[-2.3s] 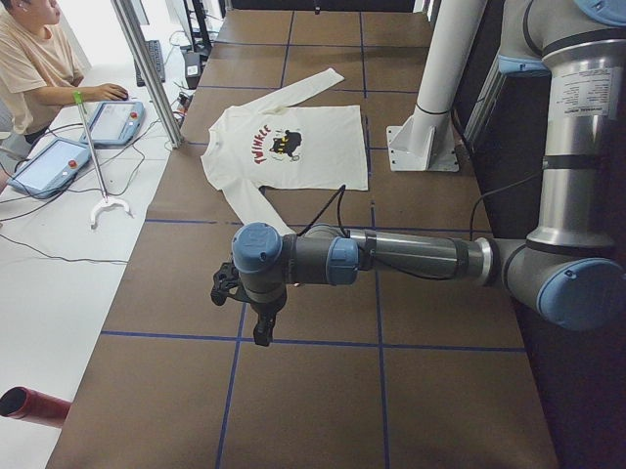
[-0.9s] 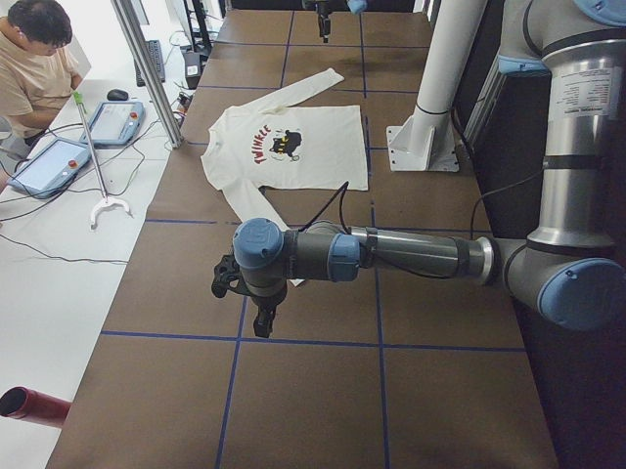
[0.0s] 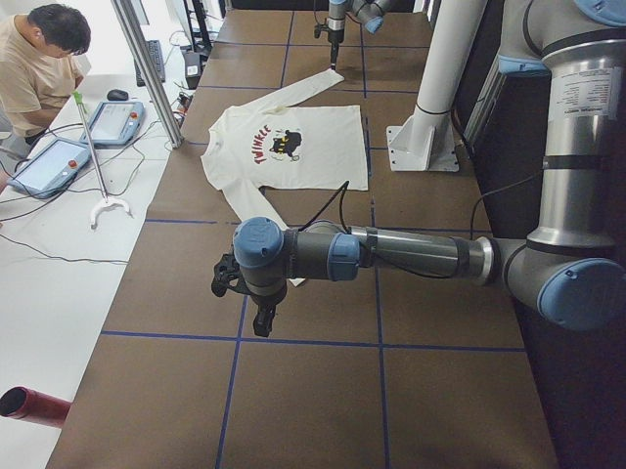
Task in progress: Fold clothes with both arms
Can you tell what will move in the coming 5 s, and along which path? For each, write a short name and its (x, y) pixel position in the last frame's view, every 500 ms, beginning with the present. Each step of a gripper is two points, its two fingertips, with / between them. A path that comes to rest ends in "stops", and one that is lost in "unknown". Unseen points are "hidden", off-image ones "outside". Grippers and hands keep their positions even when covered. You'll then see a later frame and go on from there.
robot's left gripper: (268, 329)/(278, 293) (266, 326)/(277, 290) (266, 324)/(277, 289) (266, 324)/(277, 289) (266, 324)/(277, 289) (265, 319)/(276, 284) (264, 314)/(276, 280) (263, 310)/(275, 276) (261, 305)/(275, 272) (264, 287)/(278, 255) (276, 278)/(287, 249)
robot's right gripper: (332, 71)/(333, 63) (329, 73)/(333, 67) (328, 73)/(331, 67) (328, 72)/(331, 68) (329, 70)/(329, 70) (315, 64)/(315, 64) (283, 77)/(283, 77) (272, 146)/(272, 146) (274, 171)/(275, 170) (263, 167)/(269, 161) (266, 127)/(276, 123)

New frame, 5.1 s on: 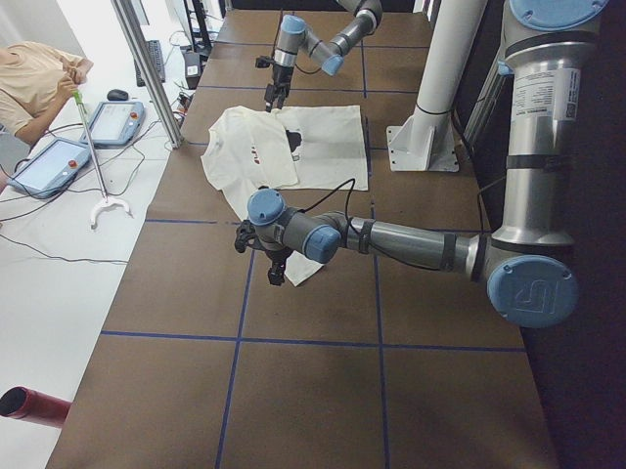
cream long-sleeve shirt: (281, 162) (281, 162) (281, 162) (281, 161) (280, 159) (280, 157) (282, 153) (285, 149) stops
robot's left gripper: (281, 280)/(290, 253) (290, 290)/(295, 267) (294, 288)/(298, 269) (296, 285)/(297, 278) (292, 269)/(293, 269) (269, 186)/(269, 186) (268, 101)/(268, 101) (280, 95)/(280, 95) (278, 95)/(278, 94) (283, 97)/(280, 87) (289, 121)/(287, 110)
robot's right gripper: (267, 115)/(277, 112) (271, 85)/(282, 83) (274, 84)/(284, 82) (276, 87)/(286, 85) (277, 88)/(287, 86) (278, 76)/(288, 75) (283, 62)/(293, 61) (285, 57)/(295, 56) (288, 56)/(298, 55) (292, 58)/(301, 57) (313, 87)/(320, 83)

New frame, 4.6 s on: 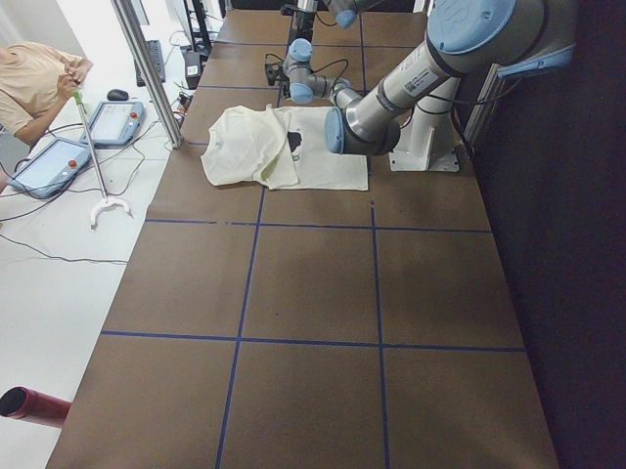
robot's left gripper: (283, 99)/(280, 87) (291, 124)/(289, 113) (295, 141)/(293, 131) (294, 148)/(292, 135) (295, 149)/(292, 136) (295, 149)/(293, 137) (327, 159)/(323, 147) (368, 180)/(359, 163) (374, 187)/(366, 174) (372, 190)/(364, 178) (368, 189)/(365, 184)
robot's right gripper: (293, 60)/(302, 58) (316, 90)/(323, 85) (347, 107)/(352, 101) (356, 111)/(362, 105) (355, 112)/(359, 108) (355, 109)/(355, 109) stops

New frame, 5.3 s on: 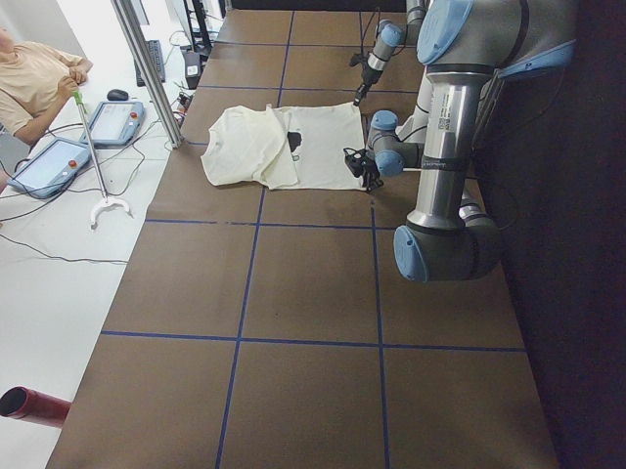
cream long-sleeve shirt: (286, 148) (285, 146) (285, 145) (283, 145) (278, 146) (273, 147) (270, 148) stops
robot's left gripper: (368, 191)/(364, 187) (366, 190)/(365, 189) (368, 174)/(368, 174) (380, 150)/(380, 150) (345, 146)/(345, 146) (288, 160)/(288, 159) (253, 179)/(252, 178) (246, 185)/(246, 184) (245, 186)/(244, 183) (244, 182)/(242, 173) (245, 177)/(243, 167)
robot's right gripper: (354, 107)/(354, 106) (353, 106)/(353, 106) (356, 101)/(356, 101) (366, 87)/(366, 87) (340, 84)/(340, 84) (292, 91)/(292, 91) (255, 95)/(255, 94) (247, 101)/(247, 101) (248, 107)/(249, 107) (249, 104)/(253, 101) (276, 101)/(287, 95)

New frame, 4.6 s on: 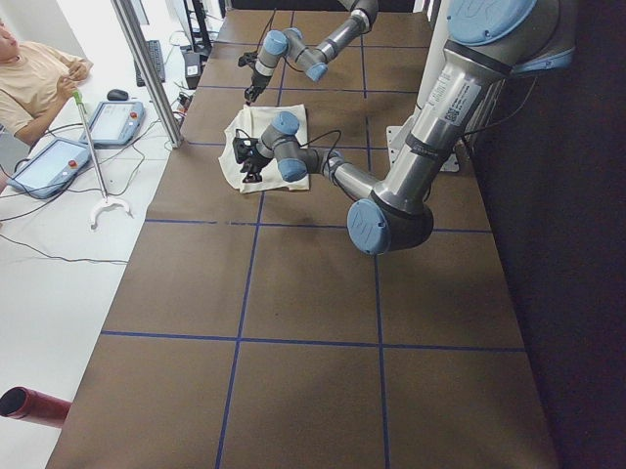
cream long-sleeve shirt: (266, 149) (266, 149) (266, 149) (268, 148) (270, 147) (294, 141) (317, 135) (340, 129) stops
robot's left gripper: (244, 181)/(242, 172) (245, 177)/(244, 167) (246, 174)/(244, 164) (246, 172)/(244, 163) (245, 173)/(243, 163) (248, 169)/(246, 160) (262, 155)/(261, 145) (309, 144)/(306, 134) (346, 159)/(340, 150) (353, 164)/(345, 154) (348, 166)/(342, 157)
robot's right gripper: (250, 103)/(256, 100) (279, 101)/(290, 95) (290, 107)/(303, 102) (299, 112)/(306, 110) (312, 107)/(312, 106) (363, 101)/(363, 101) (399, 105)/(400, 104) (363, 99)/(371, 93) (325, 84)/(336, 80) (320, 83)/(331, 78) (320, 84)/(330, 79)

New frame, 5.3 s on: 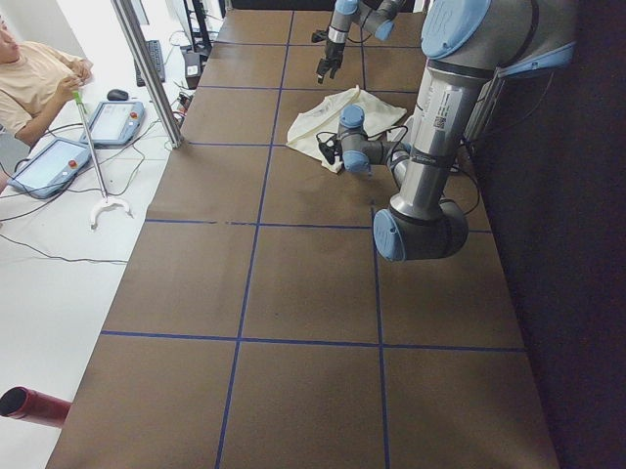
cream long-sleeve shirt: (343, 128) (328, 133) (314, 138) (303, 143) (291, 148) stops
robot's left gripper: (345, 166)/(340, 159) (317, 165)/(316, 165) (259, 158)/(259, 158) (245, 153)/(244, 148) (264, 155)/(259, 133) (270, 156)/(265, 133) (274, 152)/(270, 129) (276, 151)/(271, 128) (277, 146)/(272, 123) (280, 144)/(275, 119) (281, 145)/(276, 120)
robot's right gripper: (319, 84)/(330, 80) (314, 83)/(325, 80) (311, 82)/(322, 81) (308, 95)/(319, 94) (311, 117)/(320, 110) (326, 129)/(327, 115) (333, 136)/(332, 121) (337, 133)/(334, 118) (339, 115)/(335, 99) (337, 123)/(339, 109) (335, 135)/(343, 127)

